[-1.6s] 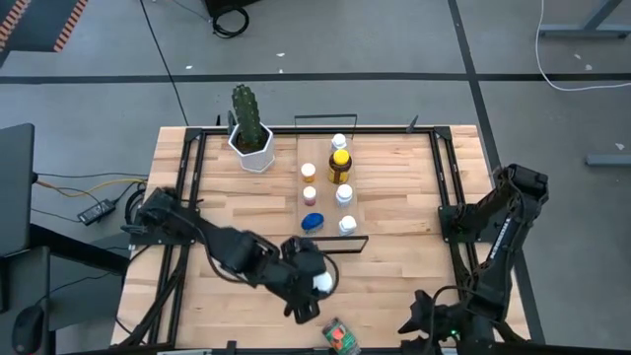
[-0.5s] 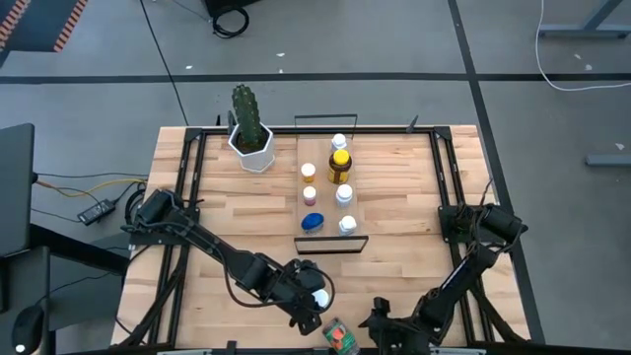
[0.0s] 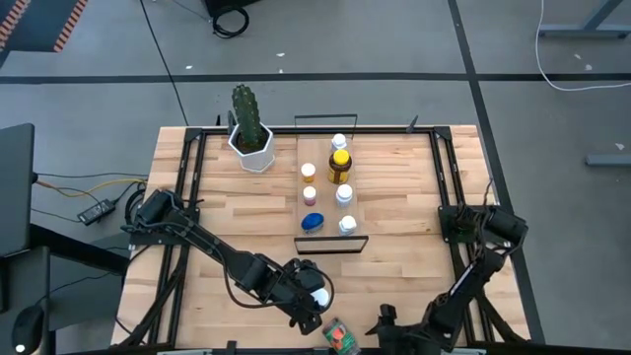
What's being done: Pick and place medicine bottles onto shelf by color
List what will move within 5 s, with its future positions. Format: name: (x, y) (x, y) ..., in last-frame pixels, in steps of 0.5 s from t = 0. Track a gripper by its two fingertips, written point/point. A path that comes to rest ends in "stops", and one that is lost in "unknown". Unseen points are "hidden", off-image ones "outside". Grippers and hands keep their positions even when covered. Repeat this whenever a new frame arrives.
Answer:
green-labelled medicine bottle: (341, 338) (341, 338) (341, 338) (340, 337) (334, 331) (328, 322) (330, 323) (330, 323) (329, 322) (324, 317) (316, 308)
robot's right gripper: outside/(365, 335) outside/(364, 336) outside/(359, 345) outside/(356, 334) (347, 346)/(349, 325) (342, 330)/(344, 314) (350, 336)/(351, 320) (348, 333)/(350, 317) (346, 330)/(348, 314) (340, 326)/(342, 310) (333, 318)/(335, 302)

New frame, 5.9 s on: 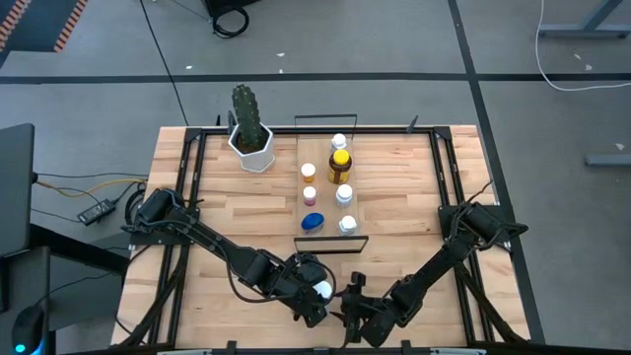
green-labelled medicine bottle: (308, 303) (302, 301) (300, 301) (300, 301) (302, 299) (304, 296) (309, 294) (315, 295) (315, 296) (318, 295) (322, 297)
white bottle cap: (322, 290) (318, 290) (300, 292) (279, 296) (275, 296) (283, 295) (288, 293) (290, 292) (293, 292) (296, 290) (299, 288)
robot's left gripper: (320, 284)/(328, 300) (320, 284)/(328, 300) (297, 283)/(304, 300) (266, 283)/(273, 299) (271, 291)/(278, 306) (278, 291)/(285, 306) (280, 286)/(288, 301) (282, 286)/(289, 301) (285, 285)/(293, 300) (289, 284)/(297, 298) (295, 284)/(303, 298)
robot's right gripper: (330, 311)/(332, 295) (325, 307)/(327, 292) (322, 303)/(325, 287) (322, 303)/(325, 287) (319, 300)/(321, 285) (312, 299)/(314, 284) (319, 299)/(322, 285) (338, 289)/(347, 279) (345, 291)/(352, 290) (337, 293)/(344, 291) (321, 303)/(328, 300)

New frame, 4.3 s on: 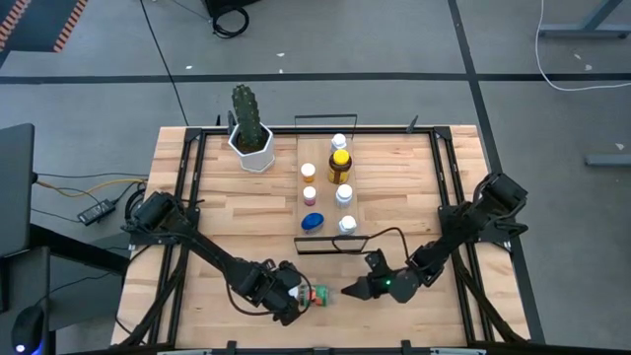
green-labelled medicine bottle: (315, 296) (321, 295) (323, 300) (334, 295) (344, 290) (351, 287) stops
white bottle cap: (294, 292) (299, 288) (299, 288) hidden hidden hidden hidden hidden (339, 289) (350, 256) (353, 276)
robot's left gripper: (287, 285)/(295, 300) (293, 284)/(301, 297) (295, 284)/(303, 298) (300, 281)/(309, 294) (300, 284)/(308, 298) (308, 275)/(313, 291) (306, 272)/(308, 289) (306, 273)/(309, 289) (339, 283)/(342, 300) (351, 251)/(355, 270) (355, 267)/(357, 286)
robot's right gripper: (342, 291)/(348, 289) (326, 304)/(333, 302) (318, 305)/(324, 301) (330, 297)/(331, 295) (354, 303)/(355, 301) (356, 296)/(358, 293) (346, 301)/(352, 290) (349, 301)/(357, 287) (380, 290)/(385, 271) (409, 303)/(413, 283) (438, 294)/(448, 279)

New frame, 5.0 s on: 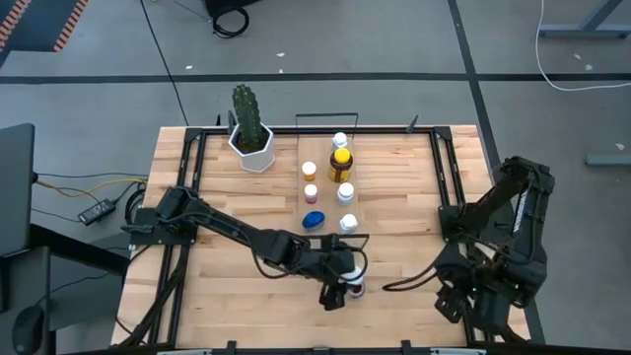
green-labelled medicine bottle: (354, 287) (355, 288) (355, 288) (354, 288) (352, 288) (350, 289) (348, 289) (344, 287) stops
white bottle cap: (353, 275) (355, 282) (355, 284) (352, 285) (350, 286) (348, 289) (346, 289) (342, 287) stops
robot's left gripper: (352, 266)/(355, 285) (357, 275)/(358, 294) (357, 275)/(358, 294) (352, 276)/(354, 294) (350, 276)/(351, 295) (347, 280)/(348, 298) (346, 279)/(348, 298) (340, 276)/(341, 294) stops
robot's right gripper: (437, 293)/(447, 279) (422, 309)/(431, 296) (391, 294)/(400, 285) (373, 285)/(382, 276) (372, 289)/(381, 281) (365, 290)/(375, 283) (357, 286)/(367, 280) (354, 285)/(363, 279) (354, 287)/(363, 281) (349, 280)/(358, 274) (349, 279)/(357, 273)

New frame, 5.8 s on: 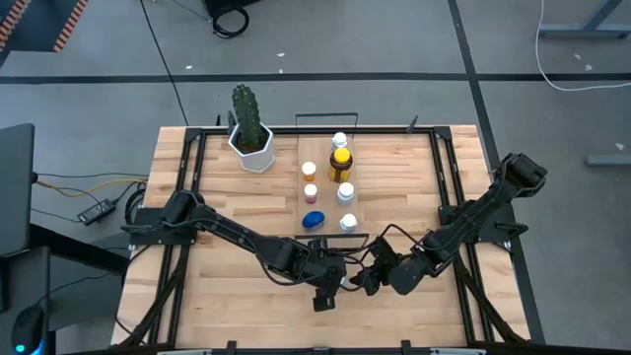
robot's right gripper: (350, 280)/(358, 274) (350, 280)/(358, 274) (350, 280)/(358, 274) (350, 281)/(358, 274) (350, 281)/(358, 274) (350, 281)/(358, 274) (352, 285)/(360, 277) (362, 299)/(368, 290) (365, 303)/(372, 293) stops

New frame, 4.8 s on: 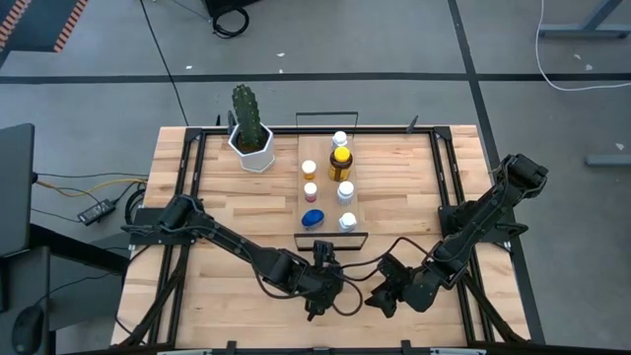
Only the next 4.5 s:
robot's left gripper: (339, 262)/(336, 285) (338, 267)/(336, 284) (338, 269)/(336, 283) (337, 271)/(336, 284) (335, 276)/(333, 289) (332, 276)/(332, 287) (332, 276)/(332, 289) (328, 272)/(330, 293) (309, 272)/(320, 290) (316, 272)/(327, 292)
robot's right gripper: (365, 302)/(372, 293) (365, 303)/(372, 293) (365, 302)/(372, 293) (365, 302)/(372, 293) (365, 302)/(372, 293) (365, 302)/(372, 293) (365, 302)/(372, 293) (366, 302)/(372, 293) (370, 308)/(376, 298) (382, 322)/(387, 311)

